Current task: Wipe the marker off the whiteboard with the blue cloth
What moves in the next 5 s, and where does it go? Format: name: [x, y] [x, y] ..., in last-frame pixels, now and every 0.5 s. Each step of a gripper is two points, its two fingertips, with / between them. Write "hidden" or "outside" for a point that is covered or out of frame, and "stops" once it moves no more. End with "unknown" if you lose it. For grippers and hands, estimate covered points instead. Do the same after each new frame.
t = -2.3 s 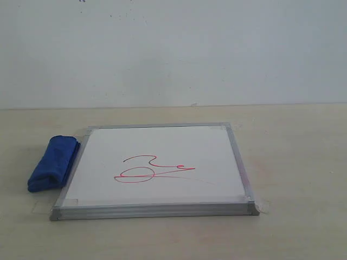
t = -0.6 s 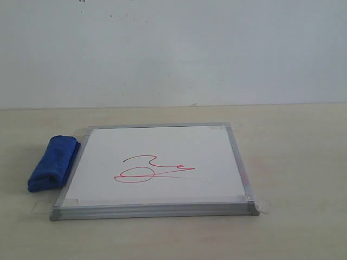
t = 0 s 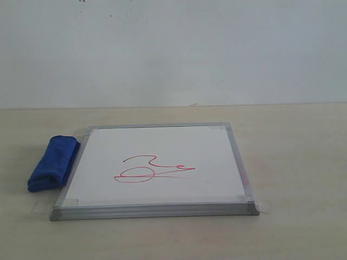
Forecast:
robot's left gripper: outside outside outside outside [4, 62]/[6, 62] outside [16, 119]/[18, 119] [31, 138]/[33, 138] [33, 126]/[51, 127] [32, 143]/[61, 141] [43, 159]/[70, 155]

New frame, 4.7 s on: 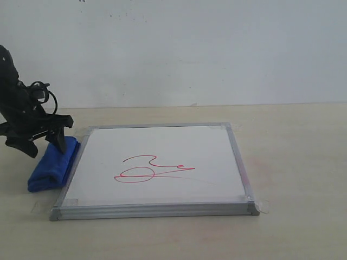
blue cloth: [54, 164] [54, 164] [54, 163] [69, 164] [83, 165] [98, 166] [114, 160] [134, 156] [115, 152] [140, 156] [165, 161]
robot's left gripper: [39, 153]/[67, 149] [45, 160]/[71, 156] [56, 158]/[64, 157] [55, 128]/[64, 127] [108, 138]/[115, 139] [101, 159]/[108, 160] [123, 155]/[130, 158] [134, 152]/[140, 155] [128, 146]/[135, 149] [163, 153]/[169, 157] [131, 152]/[137, 154]

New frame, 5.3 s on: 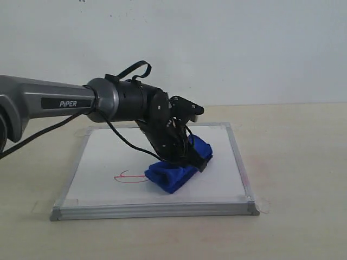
blue cloth: [180, 164] [134, 147] [182, 164] [162, 160] [192, 163] [173, 156] [206, 170] [186, 158] [223, 173] [176, 163] [118, 152]
robot's left gripper: [182, 160]/[188, 165] [125, 137]/[132, 140] [194, 164]/[200, 168] [152, 154]/[159, 156] [226, 166]/[233, 169] [166, 148]/[173, 151] [209, 169]/[216, 171] [180, 151]/[187, 153] [244, 185]/[251, 187] [173, 156]/[179, 157] [103, 147]/[110, 148]

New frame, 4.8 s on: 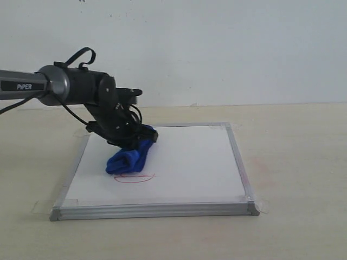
blue cloth: [132, 151] [97, 152] [167, 170] [172, 176] [110, 172] [164, 177] [141, 170] [71, 164] [58, 147] [131, 121] [199, 128]
robot's left gripper: [131, 149]/[138, 150] [100, 151]/[107, 151] [184, 180]/[191, 182] [174, 183]/[180, 185] [79, 171]/[86, 170] [151, 172]/[158, 173] [139, 166]/[146, 165] [70, 164]/[77, 162] [38, 147]/[46, 145] [128, 111]/[135, 109] [208, 126]/[215, 124]

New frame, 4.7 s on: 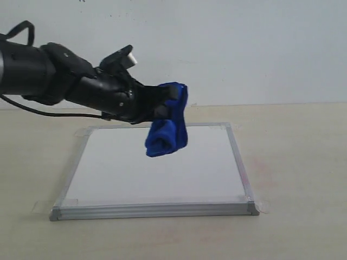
blue cloth: [168, 120] [219, 133] [254, 136] [263, 137] [261, 138] [257, 146] [253, 154] [253, 156] [256, 159] [258, 161] [259, 162]
robot's left gripper: [164, 115]/[171, 113] [227, 127]/[234, 124] [245, 133]/[252, 129] [261, 136]/[267, 132] [255, 134]/[261, 130] [252, 142]/[258, 138] [245, 146]/[251, 142] [251, 156]/[256, 152] [250, 156]/[255, 151] [247, 164]/[264, 147] [255, 155]/[274, 140]

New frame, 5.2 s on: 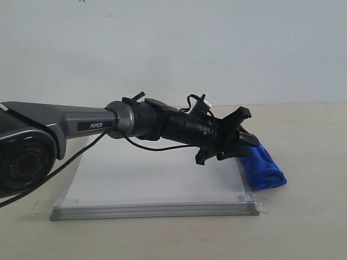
robot's left gripper: [253, 152]/[263, 142] [256, 149]/[257, 148] [261, 147]/[263, 146] [258, 157]/[259, 156] [263, 132]/[265, 132] [259, 136]/[261, 136] [145, 117]/[147, 118] [13, 44]/[15, 46] outside outside outside

